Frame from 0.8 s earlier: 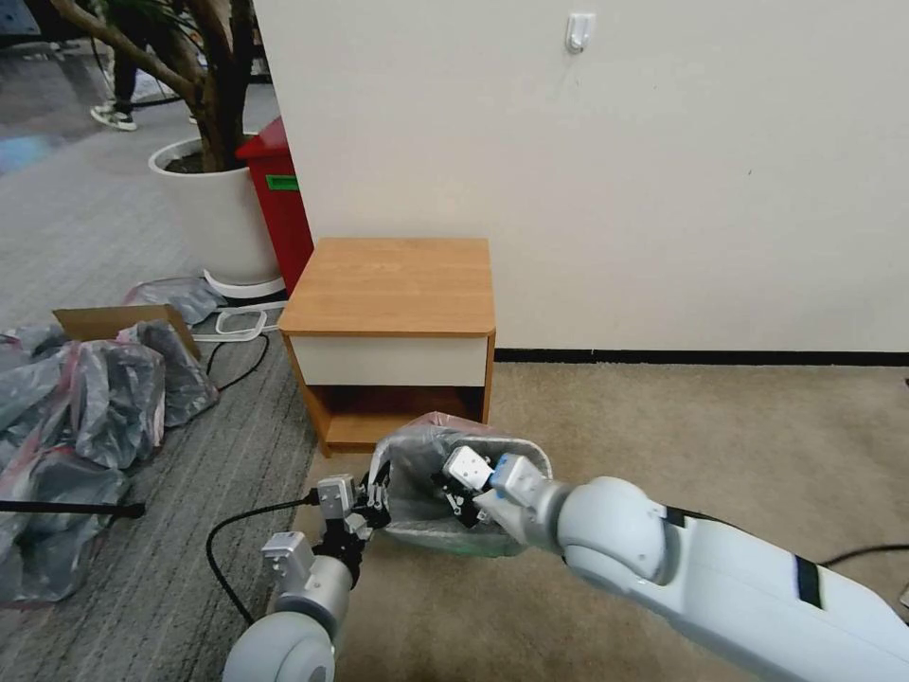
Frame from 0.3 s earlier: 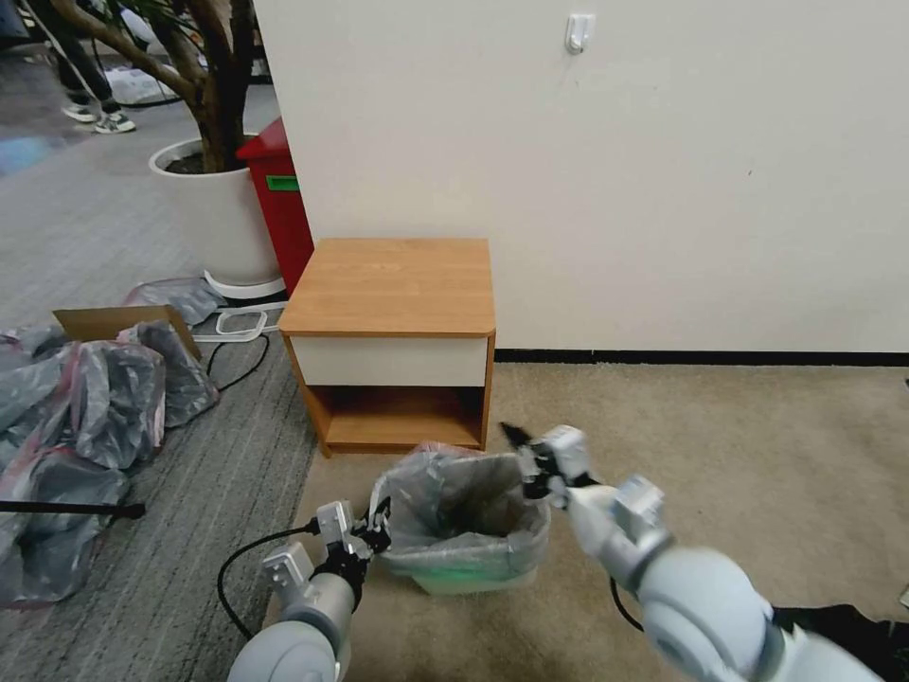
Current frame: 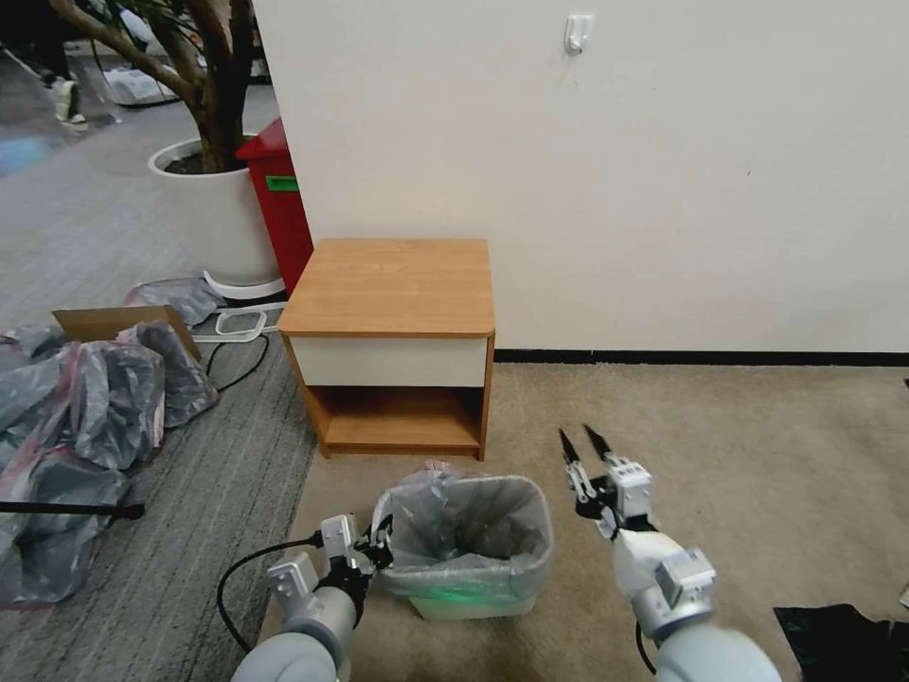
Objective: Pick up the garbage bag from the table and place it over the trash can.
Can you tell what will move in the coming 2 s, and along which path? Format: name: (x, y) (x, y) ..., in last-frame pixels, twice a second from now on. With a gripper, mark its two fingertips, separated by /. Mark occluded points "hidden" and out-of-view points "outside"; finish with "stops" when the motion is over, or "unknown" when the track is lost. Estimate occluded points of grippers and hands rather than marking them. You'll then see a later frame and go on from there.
trash can lined with garbage bag: (463, 546) (472, 563) stops
robot's left gripper: (388, 517)/(392, 516) (395, 530)/(399, 529) (389, 532)/(408, 528) (348, 524)/(401, 513) (240, 485)/(318, 484)
robot's right gripper: (590, 429)/(566, 435) (662, 448)/(592, 449) (672, 444)/(596, 444) (675, 444)/(600, 443) (705, 487)/(629, 485)

